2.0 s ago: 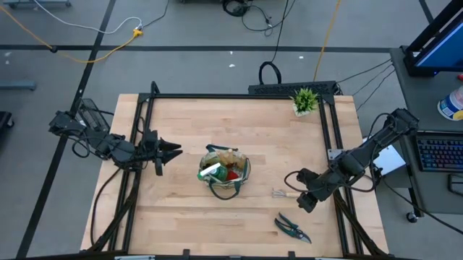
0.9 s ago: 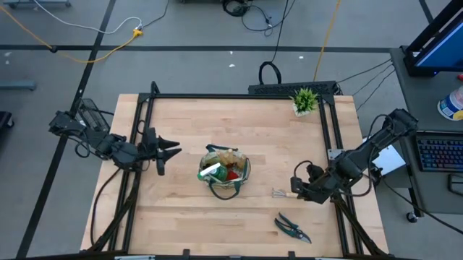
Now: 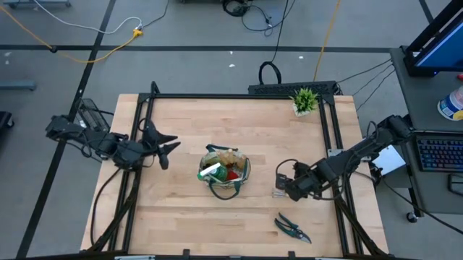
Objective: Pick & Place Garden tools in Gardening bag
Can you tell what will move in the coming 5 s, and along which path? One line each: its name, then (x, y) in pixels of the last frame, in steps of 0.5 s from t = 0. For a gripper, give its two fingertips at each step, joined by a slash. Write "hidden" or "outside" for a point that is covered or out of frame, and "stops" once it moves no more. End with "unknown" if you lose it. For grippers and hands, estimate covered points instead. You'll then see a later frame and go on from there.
robot's right gripper: (285, 193)/(290, 194) (274, 199)/(278, 199) (267, 182)/(270, 185) (271, 186)/(275, 189) (280, 190)/(285, 192) (274, 189)/(278, 192) (275, 191)/(279, 194) (290, 198)/(294, 202) (296, 201)/(299, 205) (298, 196)/(301, 200) (298, 196)/(301, 200)

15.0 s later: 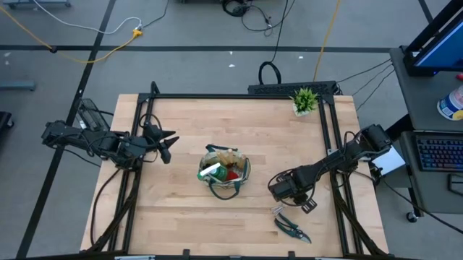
hand rake with wooden handle: (289, 200) (287, 201) (282, 188) (278, 176) (275, 169) (273, 171) (284, 179) (284, 178) (263, 160) (241, 148) (231, 151)
robot's right gripper: (295, 196)/(298, 199) (294, 196)/(295, 199) (292, 192)/(294, 194) (285, 172)/(286, 175) (273, 157)/(274, 158) (273, 159)/(272, 158) (286, 172)/(284, 169) (287, 170)/(285, 167) (268, 149)/(266, 147) (240, 135)/(240, 133) (226, 139)/(227, 137)

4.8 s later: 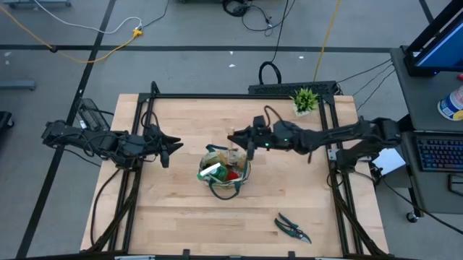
hand rake with wooden handle: (231, 148) (232, 155) (233, 161) (230, 162) stops
robot's right gripper: (228, 136)/(228, 134) (227, 143)/(228, 141) (229, 150)/(230, 148) (223, 153)/(224, 150) (223, 156)/(224, 153) (227, 157)/(228, 154) (228, 157)/(230, 153) (231, 159)/(232, 154) (239, 159)/(238, 155) (239, 158)/(239, 153) (242, 170)/(241, 164)

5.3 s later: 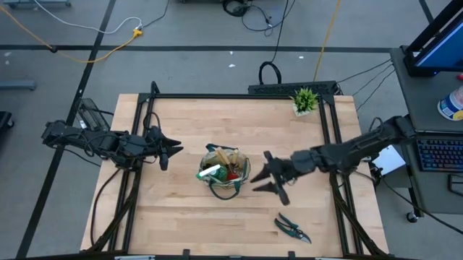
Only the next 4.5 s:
robot's right gripper: (252, 189)/(249, 182) (274, 210)/(271, 202) (286, 212)/(285, 205) (294, 221)/(294, 215) (292, 223)/(292, 217) (291, 222)/(291, 216) (291, 222)/(292, 216) (291, 222)/(292, 216) (290, 225)/(292, 213) (289, 227)/(291, 214)

